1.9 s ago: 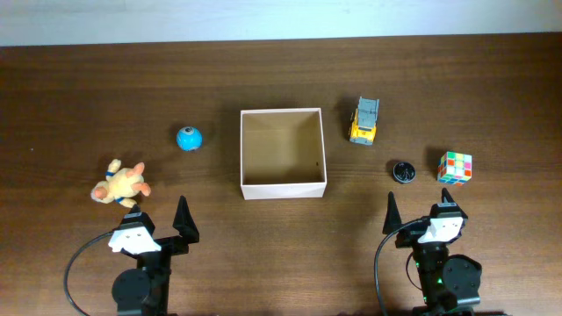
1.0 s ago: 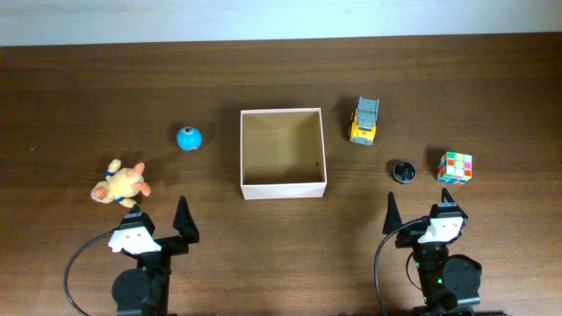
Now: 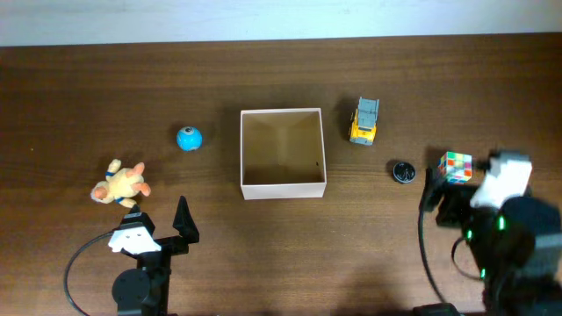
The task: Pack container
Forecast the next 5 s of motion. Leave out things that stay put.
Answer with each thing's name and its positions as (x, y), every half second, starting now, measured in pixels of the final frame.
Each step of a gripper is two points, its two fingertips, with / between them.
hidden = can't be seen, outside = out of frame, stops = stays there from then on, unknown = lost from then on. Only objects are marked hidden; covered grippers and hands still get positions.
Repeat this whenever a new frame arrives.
robot's right gripper: (429, 165)/(485, 170) (423, 140)/(474, 149) (456, 141)/(499, 162) (442, 144)/(485, 156) (446, 150)/(486, 162) (432, 155)/(469, 166) (431, 159)/(467, 169) (434, 162)/(467, 171) (434, 169)/(458, 175) (437, 162)/(460, 168) (445, 147)/(468, 153)

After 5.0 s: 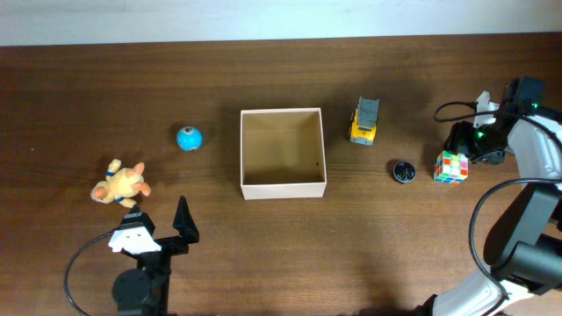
multicoloured puzzle cube: (451, 168) (450, 168) (449, 168) (449, 168) (450, 169) (451, 167) (455, 160) (442, 135) (385, 108) (306, 111) hidden
robot's right gripper: (445, 147)/(468, 153) (438, 161)/(461, 167) (435, 168)/(457, 174) (436, 171)/(457, 177) (439, 172)/(457, 177) (438, 172)/(457, 177) (443, 164)/(462, 170) (448, 138)/(468, 144) (367, 112)/(386, 108) (293, 122)/(313, 115) (299, 130)/(320, 126)

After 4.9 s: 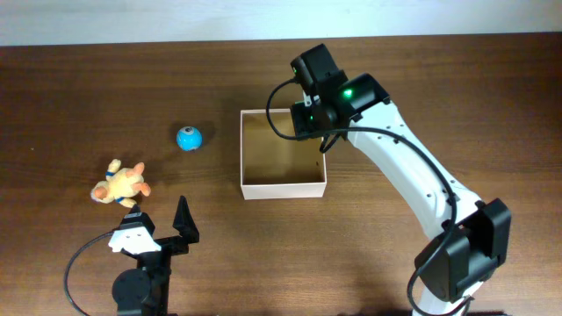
robot's right gripper: (298, 126)/(320, 121) (298, 137)/(319, 134) (294, 140)/(314, 137) (292, 140)/(311, 137) (292, 139)/(311, 137) (289, 134)/(308, 132) (291, 137)/(310, 136) (289, 140)/(313, 138) (286, 141)/(310, 139) (274, 146)/(285, 143) (270, 141)/(278, 138)

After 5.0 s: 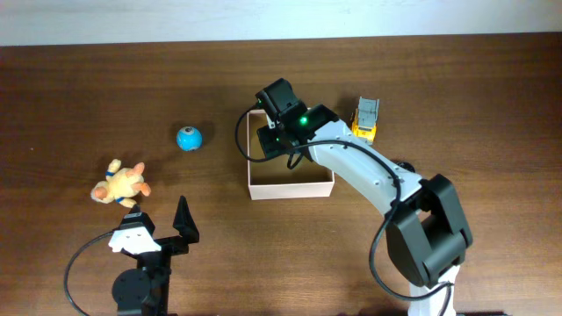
multicoloured puzzle cube: hidden hidden hidden (305, 139) (309, 137) stops
robot's right gripper: (270, 141)/(278, 138) (266, 143)/(275, 140) (270, 142)/(278, 139) (277, 139)/(285, 136) (280, 133)/(287, 129) (288, 126)/(296, 122) (288, 132)/(296, 128) (261, 151)/(269, 145) (258, 157)/(265, 151) (259, 161)/(266, 155) (269, 167)/(276, 162)

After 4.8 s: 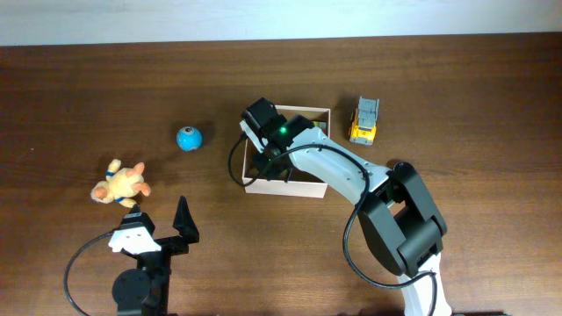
robot's right gripper: (268, 165)/(275, 159) (268, 172)/(275, 166) (270, 175)/(276, 168) (282, 174)/(287, 167) (273, 187)/(277, 179) (268, 178)/(273, 169) (262, 128)/(279, 110) (341, 79)/(383, 77) (361, 89)/(401, 96) (350, 102)/(387, 112) (349, 110)/(384, 114)

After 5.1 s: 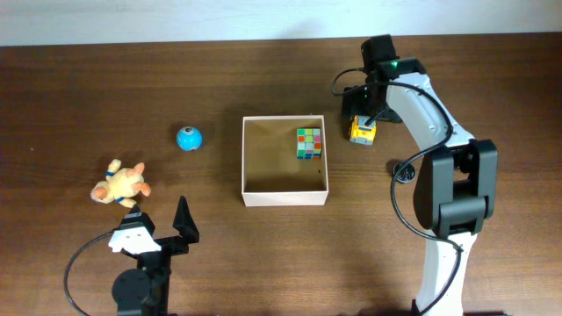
yellow and grey toy truck: (364, 121) (365, 122) (366, 122) (367, 123) (367, 120) (361, 106) (303, 121) (269, 134) (268, 139) (262, 143) (259, 143)
robot's right gripper: (348, 112)/(384, 115) (352, 117)/(379, 119) (357, 118)/(373, 119) (357, 119)/(373, 120) (360, 116)/(375, 116) (355, 97)/(372, 97) (289, 122)/(305, 117) (257, 129)/(275, 124) (258, 134)/(275, 131) (251, 139)/(268, 137) (249, 137)/(265, 136)

